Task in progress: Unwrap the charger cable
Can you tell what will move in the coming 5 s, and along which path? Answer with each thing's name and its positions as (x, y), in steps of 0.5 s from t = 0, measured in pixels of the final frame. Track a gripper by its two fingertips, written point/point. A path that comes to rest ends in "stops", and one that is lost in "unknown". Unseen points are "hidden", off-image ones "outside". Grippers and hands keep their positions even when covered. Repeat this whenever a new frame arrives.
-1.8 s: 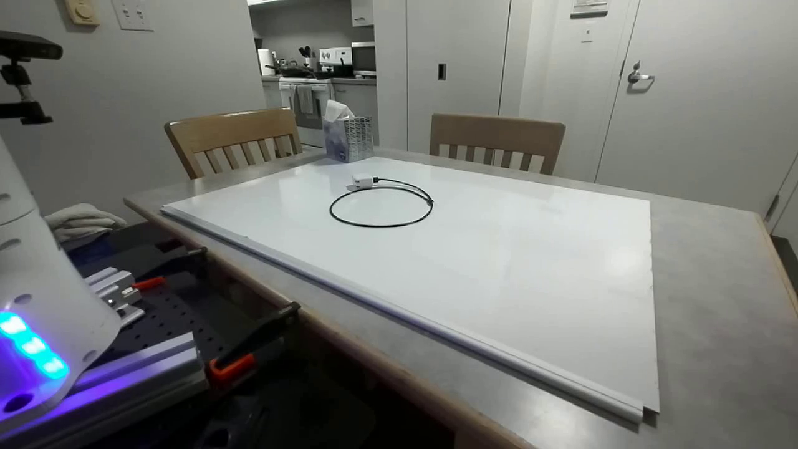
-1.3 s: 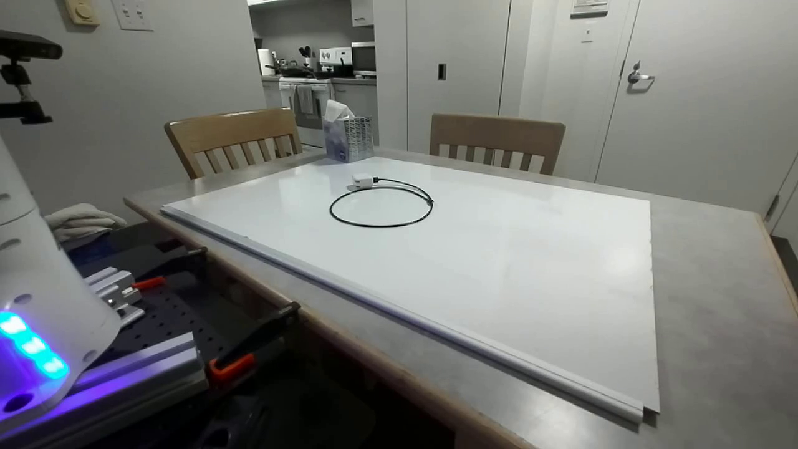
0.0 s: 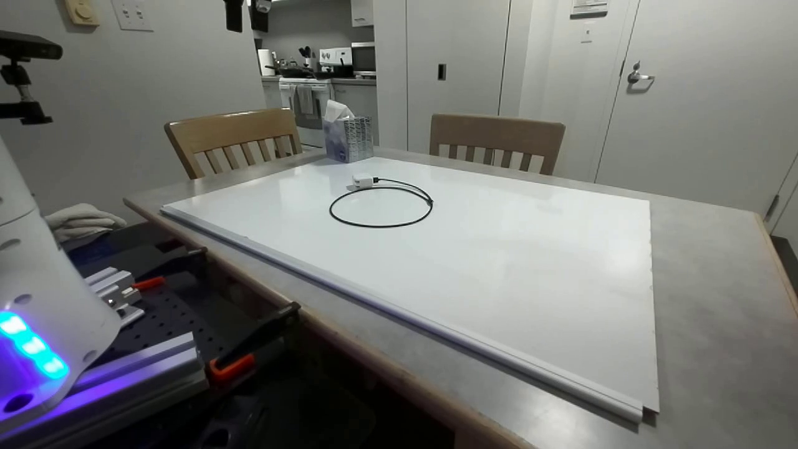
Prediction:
gripper: (265, 31)/(239, 31) (285, 40)/(249, 41) (319, 77)/(273, 81) (335, 89)/(287, 96) (367, 87)/(322, 101) (400, 71)/(362, 96) (403, 75)/(365, 98) (370, 122)/(332, 136) (351, 141)/(313, 153) (344, 155)/(305, 164) (372, 159)/(332, 168)

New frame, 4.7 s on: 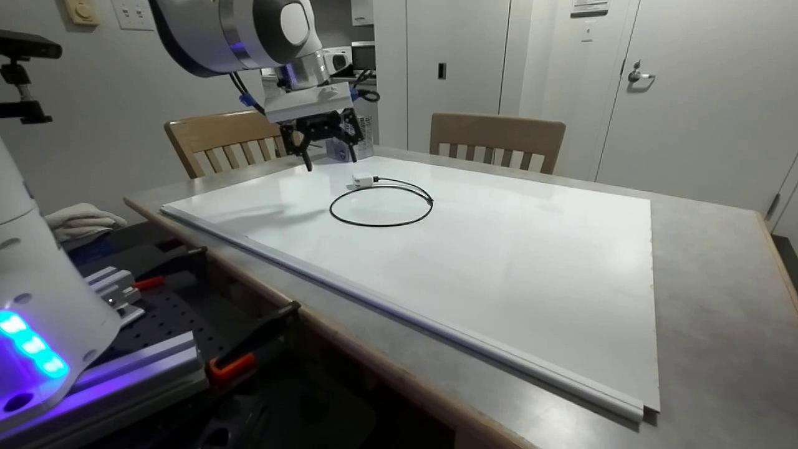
gripper: (353, 159)/(313, 168) (384, 159)/(344, 169) (390, 173)/(354, 185) (389, 173)/(352, 185) (397, 174)/(360, 186) (424, 182)/(386, 194) (437, 182)/(402, 194) (438, 179)/(404, 190) (441, 185)/(408, 196) (439, 192)/(410, 201) (434, 197)/(416, 203)

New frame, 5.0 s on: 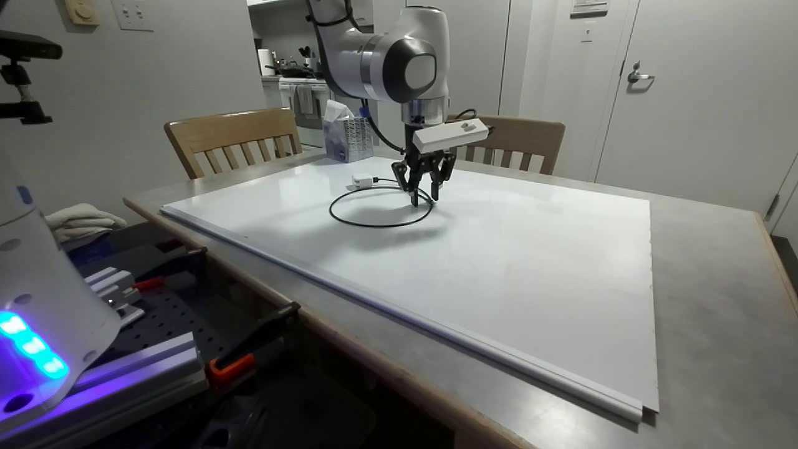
gripper: (434, 197)/(416, 203) (428, 199)/(425, 200) (428, 197)/(427, 197) (422, 194)/(421, 194) (434, 190)/(416, 195) (444, 184)/(412, 195) (440, 194)/(409, 204) (434, 199)/(416, 205) (429, 200)/(426, 202) (431, 202)/(428, 203) (441, 187)/(438, 188)

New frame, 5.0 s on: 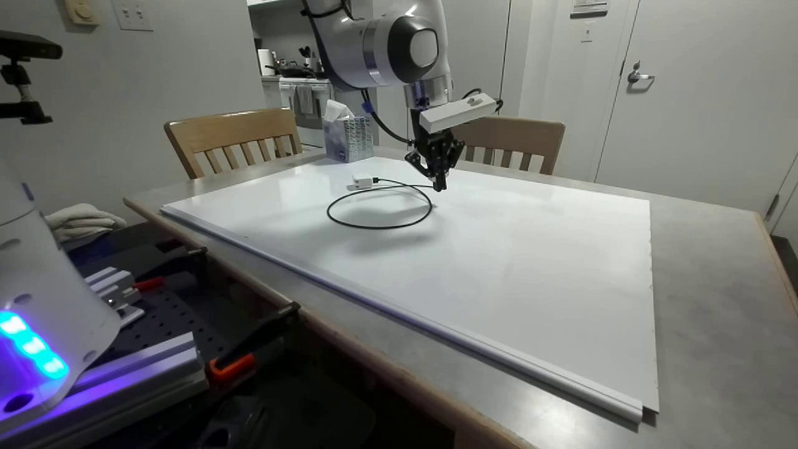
black charger cable: (382, 202) (381, 199) (378, 200) (373, 203) (373, 200) (376, 193) (375, 192) (373, 191) (370, 191) (368, 192) (364, 189)
gripper: (441, 187)/(438, 188) (422, 156)/(419, 158) (419, 159)/(417, 160) (386, 167)/(383, 169) (388, 153)/(386, 154) (389, 137)/(387, 139) (376, 133)/(374, 134) (355, 130)/(354, 131) (340, 131)/(340, 132) (325, 131)/(326, 133) (320, 128)/(321, 129)

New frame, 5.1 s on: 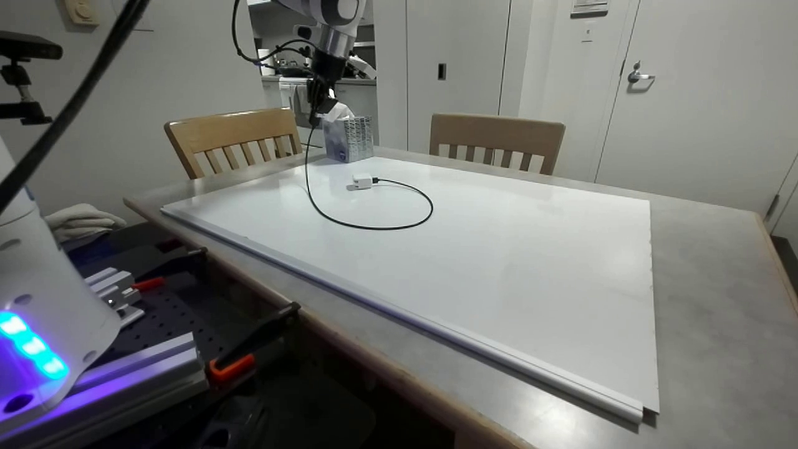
gripper: (315, 123)/(316, 125) (312, 126)/(313, 127) (304, 131)/(309, 134) (323, 131)/(332, 138) (329, 137)/(330, 139) (333, 145)/(330, 147) (340, 145)/(342, 149) (340, 155)/(345, 161) (356, 159)/(358, 168) (354, 161)/(356, 170) (362, 154)/(372, 162)

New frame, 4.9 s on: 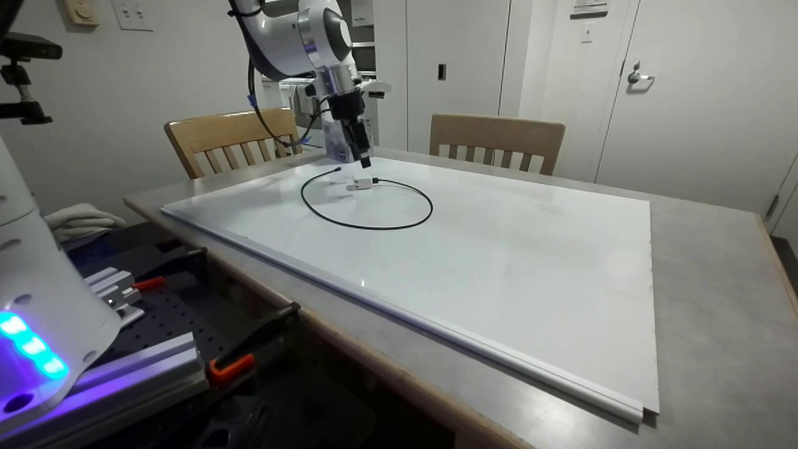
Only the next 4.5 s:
white charger plug: (363, 181) (363, 181) (363, 181) (363, 181) (363, 181) (367, 182) (374, 181) (375, 182) (383, 186) (385, 188)
gripper: (359, 158)/(368, 164) (362, 149)/(369, 161) (350, 161)/(354, 171) (357, 165)/(361, 175) (356, 176)/(359, 186) (361, 180)/(362, 186) (368, 178)/(367, 185) (372, 178)/(369, 185) (383, 181)/(376, 188) (386, 183)/(377, 190)

